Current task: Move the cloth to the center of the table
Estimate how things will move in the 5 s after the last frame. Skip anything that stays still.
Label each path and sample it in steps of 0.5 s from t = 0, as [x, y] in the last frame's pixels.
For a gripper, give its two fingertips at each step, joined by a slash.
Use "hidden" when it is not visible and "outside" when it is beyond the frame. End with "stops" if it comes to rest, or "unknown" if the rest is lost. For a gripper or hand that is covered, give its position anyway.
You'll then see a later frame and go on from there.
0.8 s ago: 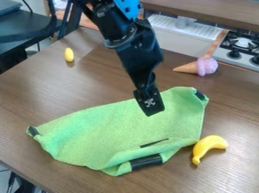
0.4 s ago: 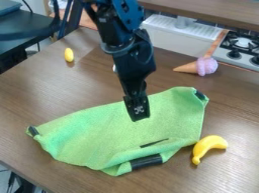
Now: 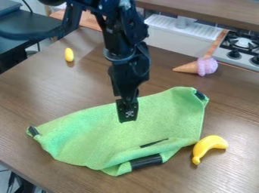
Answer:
green cloth with black tape: [128, 131] [128, 131] [128, 131] [125, 117] [121, 104] [113, 94] [104, 86] [101, 85] [102, 90] [117, 113] [125, 135]
black robot gripper: [128, 120]/[127, 102] [122, 132]/[121, 114] [118, 139]/[118, 126] [118, 124]/[117, 116] [117, 110]/[115, 106] [110, 101]/[108, 96] [102, 93]/[101, 89] [100, 93]/[99, 89] [102, 98]/[101, 94] [114, 122]/[112, 117] [116, 143]/[115, 138]

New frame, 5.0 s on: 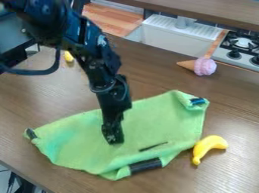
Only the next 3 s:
green cloth with black tape: [125, 135] [127, 132] [122, 113] [109, 95] [102, 85] [99, 86] [102, 103]
yellow toy banana: [208, 147] [211, 151] stops
black robot gripper: [116, 143]/[115, 138] [117, 139]/[117, 134] [116, 120]/[115, 115] [106, 103]/[105, 99] [101, 92]/[99, 88] [100, 93]/[98, 89] [103, 111]/[102, 107]

